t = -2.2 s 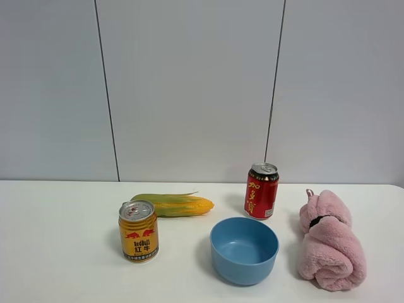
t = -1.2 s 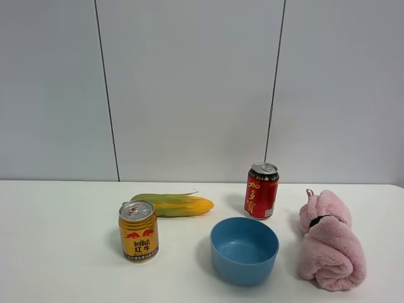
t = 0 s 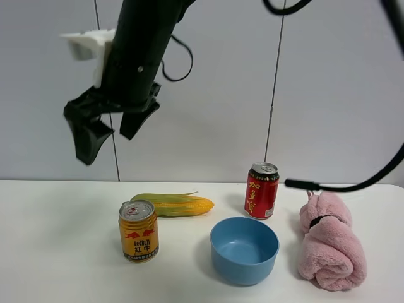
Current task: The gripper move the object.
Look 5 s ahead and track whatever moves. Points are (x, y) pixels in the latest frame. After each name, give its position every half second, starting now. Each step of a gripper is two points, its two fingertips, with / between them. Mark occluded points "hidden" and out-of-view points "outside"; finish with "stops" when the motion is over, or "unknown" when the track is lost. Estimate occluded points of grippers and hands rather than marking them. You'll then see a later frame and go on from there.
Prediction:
gold Red Bull can: (139, 231) (139, 231) (139, 231) (139, 231) (140, 230) (148, 196) (165, 69) (239, 40) (288, 129) (266, 197) (258, 222)
black robot gripper: (86, 163)/(127, 138) (93, 203)/(132, 174) (107, 231)/(143, 199) (118, 241)/(150, 209) (121, 243)/(149, 215) (127, 209)/(157, 181) (140, 77)/(176, 56) (212, 47)/(249, 28) (258, 136)/(299, 111) (239, 200)/(275, 179) (237, 224)/(268, 205)

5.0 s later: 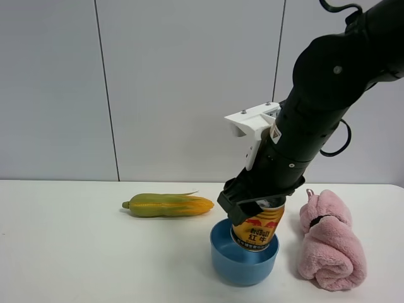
gold Red Bull can: (258, 222) (250, 229) (252, 232) (250, 229) (247, 227) (246, 231) (244, 238) stops
black robot gripper: (237, 224)/(268, 205) (228, 231)/(259, 212) (231, 234)/(261, 215) (228, 232)/(259, 213) (226, 230)/(257, 211) (226, 234)/(256, 215) (225, 220)/(258, 200) (268, 146)/(312, 126) (351, 86)/(403, 68) outside outside

